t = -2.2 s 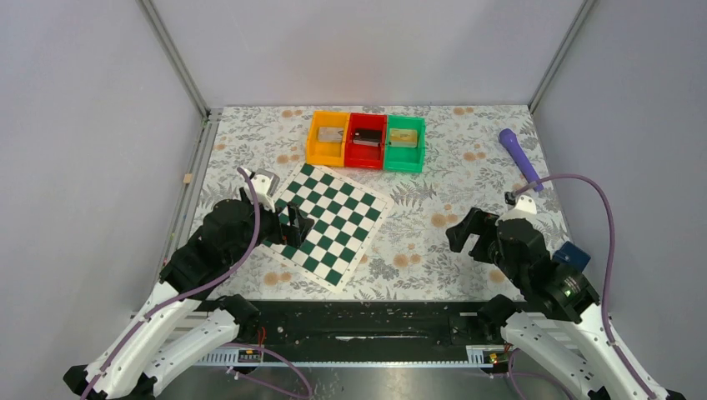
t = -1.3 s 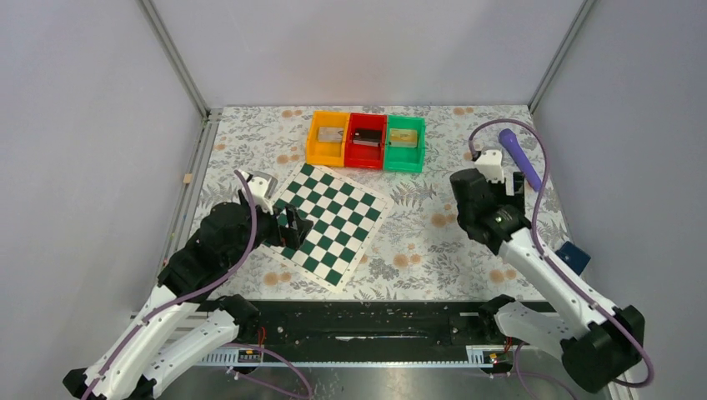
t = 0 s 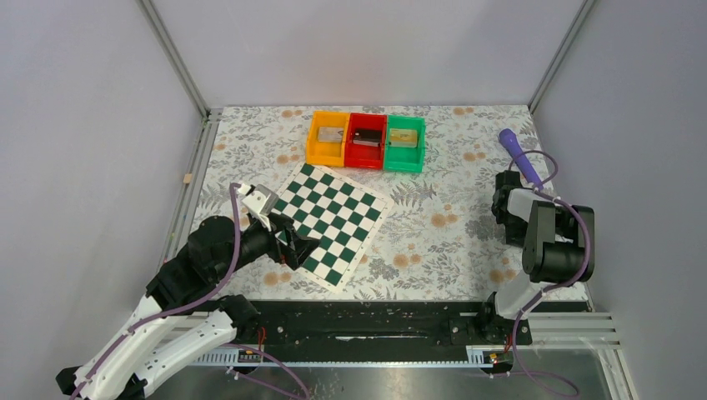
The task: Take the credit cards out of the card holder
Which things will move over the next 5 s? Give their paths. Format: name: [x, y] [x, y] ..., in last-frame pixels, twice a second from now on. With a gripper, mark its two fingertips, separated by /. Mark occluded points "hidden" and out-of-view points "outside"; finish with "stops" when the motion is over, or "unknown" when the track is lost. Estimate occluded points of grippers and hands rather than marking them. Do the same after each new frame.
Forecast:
dark blue card holder: hidden [570, 267] [571, 266] [563, 254] [529, 228] [475, 221] [430, 236] [413, 248] stops
robot's left gripper: [295, 222]/[320, 239] [294, 221]/[319, 239] [294, 221]/[319, 239] [294, 221]/[319, 239] [293, 220]/[319, 237] [285, 217]/[313, 231] [272, 213]/[304, 222] [265, 215]/[298, 220] [317, 230]/[339, 233] [366, 247]/[381, 249] [390, 243]/[406, 245]
robot's right gripper: [530, 249]/[555, 244] [545, 260]/[562, 255] [551, 265]/[562, 261] [551, 262]/[551, 262] [512, 223]/[512, 223] [470, 212]/[470, 212] [408, 243]/[408, 243] [400, 258]/[405, 257] [407, 241]/[425, 240] [413, 241]/[424, 242] [417, 248]/[424, 250]

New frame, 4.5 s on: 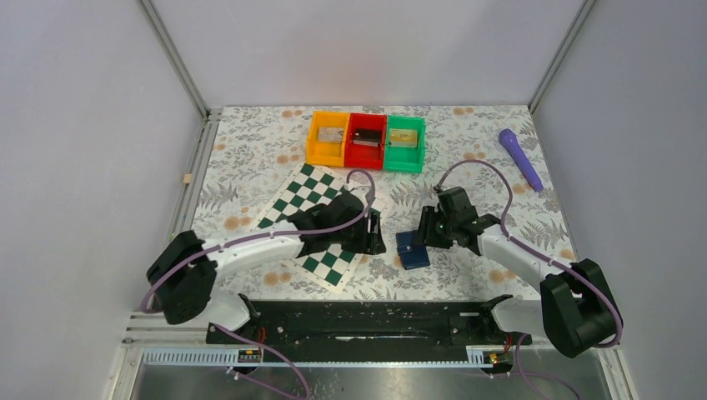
robot's left gripper: [368, 247]/[384, 249] [390, 243]/[407, 246] [393, 243]/[410, 248] [387, 240]/[405, 246] [389, 242]/[405, 248] [392, 242]/[400, 245] [393, 243]/[399, 245] [398, 251]/[403, 253] [391, 243]/[407, 249] [394, 247]/[402, 250] [401, 248]/[401, 248]
robot's right gripper: [414, 241]/[425, 242] [416, 249]/[422, 251] [413, 252]/[416, 253] [414, 252]/[417, 254] [414, 252]/[417, 254] [414, 253]/[417, 254] [415, 252]/[418, 253] [419, 253]/[422, 254] [419, 253]/[423, 254] [413, 249]/[415, 250] [406, 249]/[406, 249]

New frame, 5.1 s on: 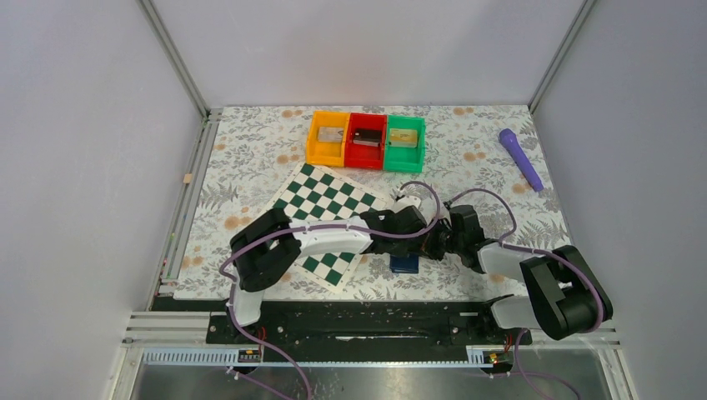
robot's left gripper: [400, 247]/[400, 247] [396, 248]/[399, 249] [393, 247]/[406, 252] [397, 247]/[409, 251] [399, 247]/[411, 251] [407, 247]/[407, 247] [405, 246]/[405, 246] [385, 254]/[385, 254] [379, 241]/[388, 243] [392, 245]/[400, 246] [401, 243]/[401, 243]

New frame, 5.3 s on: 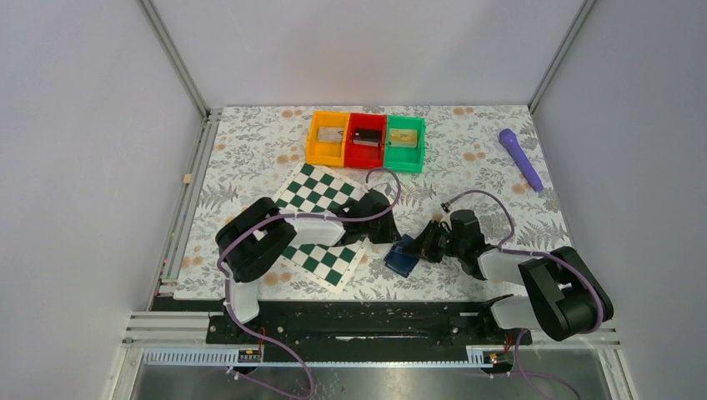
dark blue card holder: [403, 256] [403, 257] [406, 258] [404, 258] [404, 254] [405, 255] [406, 252] [408, 245] stops
robot's left gripper: [402, 241]/[402, 241] [396, 245]/[400, 245] [391, 254]/[395, 254] [388, 260]/[390, 261] [394, 267]/[394, 267] [394, 268]/[395, 268] [394, 268]/[394, 268] [392, 249]/[392, 249] [386, 248]/[398, 249] [391, 243]/[409, 244] [399, 243]/[401, 243]
robot's right gripper: [402, 250]/[404, 251] [406, 251]/[406, 251] [409, 249]/[412, 251] [399, 251]/[404, 253] [396, 250]/[398, 252] [399, 254]/[401, 255] [397, 255]/[398, 255] [396, 276]/[398, 277] [414, 236]/[428, 238] [416, 237]/[431, 239] [416, 241]/[429, 245]

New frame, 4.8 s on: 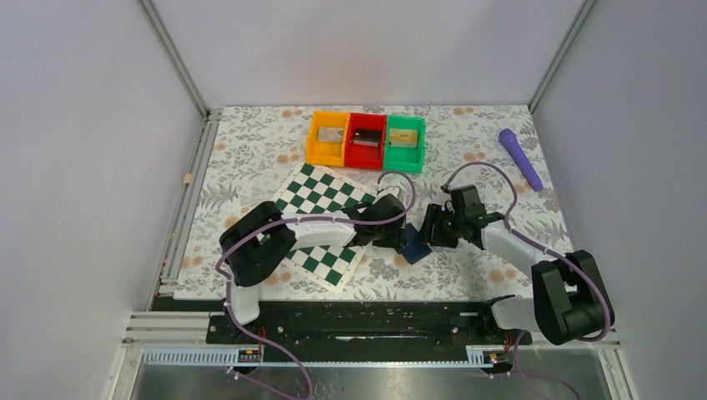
robot's left gripper: [394, 243]/[405, 244] [392, 251]/[394, 251] [393, 254]/[394, 254] [386, 255]/[391, 256] [383, 260]/[388, 260] [382, 259]/[389, 259] [377, 258]/[387, 256] [378, 258]/[387, 255] [383, 261]/[391, 259] [390, 266]/[392, 266] [391, 269]/[394, 268]
robot's right gripper: [416, 240]/[430, 242] [420, 247]/[432, 251] [420, 244]/[435, 248] [405, 256]/[419, 258] [392, 251]/[405, 253] [385, 248]/[396, 251] [385, 253]/[392, 255] [390, 260]/[391, 261] [393, 263]/[393, 263] stops

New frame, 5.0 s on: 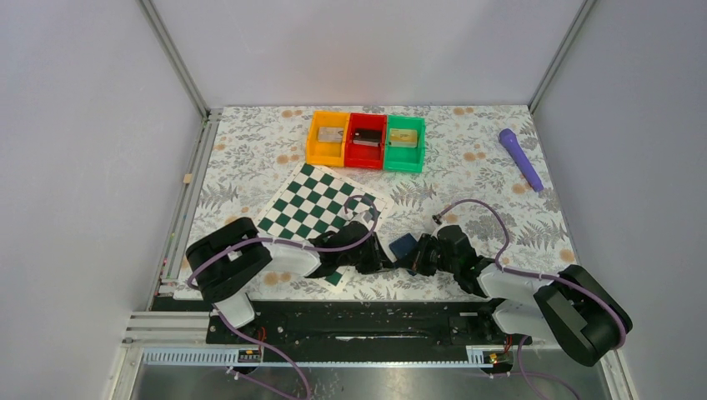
robot's left gripper: [391, 268]/[394, 268] [393, 262]/[393, 262] [392, 257]/[392, 257] [392, 258]/[392, 258] [392, 259]/[392, 259] [390, 261]/[390, 261] [384, 266]/[384, 266] [379, 264]/[379, 264] [386, 260]/[386, 260] [392, 256]/[392, 256] [395, 253]/[395, 253]
robot's right gripper: [397, 263]/[398, 263] [400, 250]/[415, 252] [397, 262]/[422, 260] [398, 260]/[423, 255] [402, 261]/[426, 255] [411, 248]/[426, 245] [431, 241]/[431, 241] [439, 257]/[440, 257] [437, 258]/[445, 260] [411, 254]/[416, 254] [400, 247]/[405, 247]

